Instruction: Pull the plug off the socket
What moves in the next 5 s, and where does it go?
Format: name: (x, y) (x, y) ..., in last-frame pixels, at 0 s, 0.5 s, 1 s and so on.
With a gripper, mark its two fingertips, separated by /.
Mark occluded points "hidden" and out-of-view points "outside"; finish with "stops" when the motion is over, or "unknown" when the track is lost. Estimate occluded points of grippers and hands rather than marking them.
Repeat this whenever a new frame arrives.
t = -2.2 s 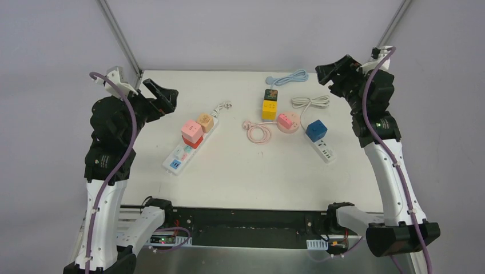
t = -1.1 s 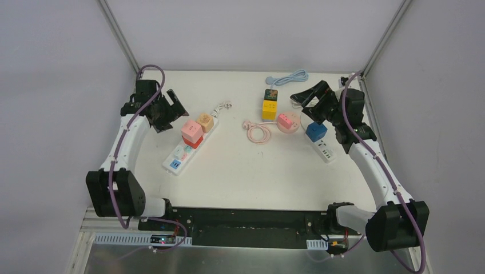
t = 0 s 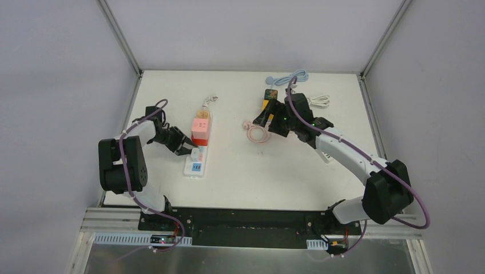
small white charger plug: (195, 154) (203, 154) (203, 154) (203, 154) (203, 154) (204, 154) (204, 154) stops
robot's left gripper: (193, 153)/(196, 148) (191, 154)/(195, 149) (189, 138)/(194, 133) (193, 135)/(197, 131) (194, 136)/(197, 133) (194, 138)/(196, 135) stops
robot's right gripper: (254, 122)/(267, 128) (225, 136)/(243, 137) (201, 127)/(222, 126) (194, 128)/(214, 127) (197, 130)/(211, 128) stops

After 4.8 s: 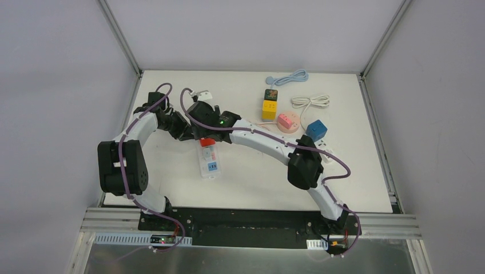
pink cube adapter: hidden (208, 126) (208, 88) (229, 96) (225, 121) (228, 120) (236, 120) stops
robot's left gripper: (195, 139)/(197, 137) (197, 138)/(198, 136) (197, 139)/(198, 136) (190, 139)/(199, 131) (182, 137)/(195, 126) (180, 138)/(193, 128) (180, 142)/(193, 133) (180, 147)/(190, 139) (181, 152)/(192, 143) (191, 156)/(200, 147) (202, 157)/(210, 149)
robot's right gripper: (198, 130)/(212, 127) (202, 127)/(216, 125) (203, 93)/(218, 93) (227, 96)/(239, 101) (220, 117)/(231, 122) (222, 108)/(238, 116) (217, 117)/(236, 120) (203, 156)/(219, 152) (203, 156)/(216, 153) (207, 155)/(214, 153) (210, 155)/(215, 154)

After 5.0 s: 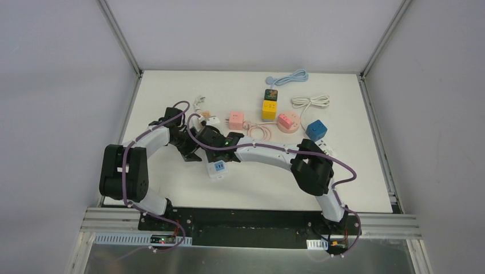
robot's left gripper: (202, 158)/(210, 151) (204, 159)/(208, 155) (203, 159)/(206, 157) (204, 160)/(206, 157) (205, 160)/(207, 157) (205, 160)/(207, 157) (199, 154)/(209, 146) (185, 151)/(197, 143) (183, 151)/(195, 143) (181, 150)/(192, 142) (183, 144)/(191, 135)
robot's right gripper: (210, 156)/(216, 154) (211, 156)/(216, 155) (211, 156)/(216, 155) (211, 155)/(216, 153) (212, 155)/(217, 153) (204, 133)/(210, 131) (245, 120)/(250, 120) (233, 136)/(238, 137) (230, 136)/(243, 141) (218, 131)/(235, 131) (201, 136)/(221, 131)

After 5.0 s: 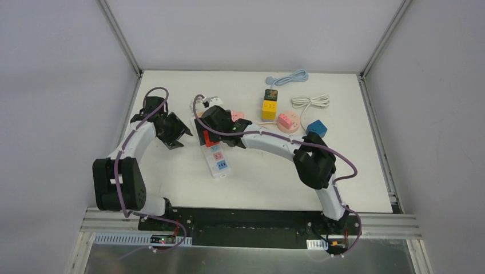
long white power strip with coloured sockets: (211, 147) (211, 147) (216, 153) (220, 167) stops
red cube adapter: (210, 136) (210, 136) (215, 141) (219, 155) (219, 155) (219, 155) (220, 156) (217, 151) (227, 142) (268, 147) (277, 160)
tan cube adapter: (203, 120) (203, 120) (207, 125) (210, 139) (210, 139) (210, 139) (211, 139) hidden (211, 139) stops
robot's left gripper: (183, 143)/(191, 134) (185, 144)/(193, 135) (185, 143)/(194, 134) (189, 142)/(199, 132) (199, 141)/(211, 130) (206, 146)/(213, 139) (205, 147)/(211, 141) (204, 146)/(209, 142) (202, 147)/(209, 141) (196, 150)/(209, 140) (191, 148)/(204, 139)
robot's right gripper: (201, 136)/(221, 131) (200, 138)/(216, 132) (207, 143)/(219, 138) (209, 161)/(226, 153) (210, 159)/(225, 153) (212, 159)/(224, 154) (213, 159)/(224, 154) (210, 157)/(222, 151) (214, 144)/(226, 140) (262, 142)/(274, 146) (270, 163)/(287, 171)

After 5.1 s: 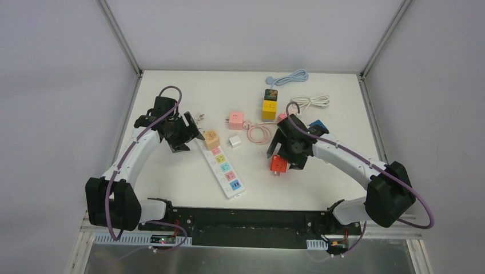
tan cube adapter: (211, 139) (211, 139) (211, 139) (211, 139) (211, 139) (211, 139) (211, 139) (211, 136) (214, 127) (216, 122) (210, 147)
robot's left gripper: (190, 147)/(204, 138) (185, 148)/(196, 139) (190, 153)/(198, 143) (193, 150)/(199, 142) (197, 149)/(202, 142) (200, 148)/(203, 143) (199, 148)/(202, 144) (199, 149)/(202, 145) (200, 148)/(202, 145) (187, 139)/(196, 131) (149, 136)/(166, 123)
robot's right gripper: (269, 157)/(288, 167) (249, 129)/(267, 137) (205, 135)/(225, 133) (201, 142)/(216, 136) (204, 141)/(216, 137) (205, 140)/(216, 136) (205, 139)/(216, 135) (204, 140)/(216, 136) (205, 132)/(217, 129) (210, 121)/(222, 120) (197, 165)/(207, 160)

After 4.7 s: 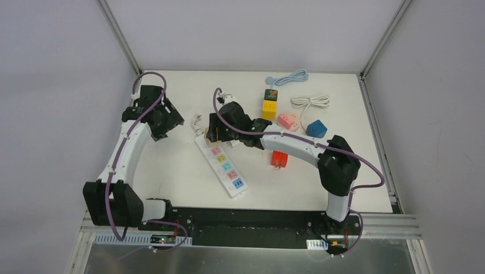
tan cube adapter: (214, 137) (207, 157) (203, 170) stops
blue cube adapter: (316, 130) (316, 130) (316, 130) (316, 130) (316, 130) (316, 130) (315, 131) (303, 134) stops
short white power strip: (321, 146) (321, 146) hidden hidden (321, 146) (321, 146) (319, 147) (303, 149) (301, 150) stops
robot's left gripper: (167, 134)/(181, 124) (143, 143)/(162, 129) (141, 146)/(161, 130) (170, 136)/(188, 125) (204, 138)/(220, 131) (214, 112)/(230, 104) (219, 108)/(234, 99) (219, 117)/(234, 109) (210, 139)/(225, 132) (220, 134)/(236, 129) (262, 132)/(277, 129)
robot's right gripper: (207, 135)/(219, 133) (196, 171)/(206, 166) (192, 167)/(209, 158) (232, 121)/(254, 120) (305, 115)/(327, 122) (306, 133)/(327, 134) (306, 135)/(323, 135) (296, 134)/(312, 141) (292, 124)/(311, 132) (292, 137)/(310, 139) (294, 135)/(307, 139)

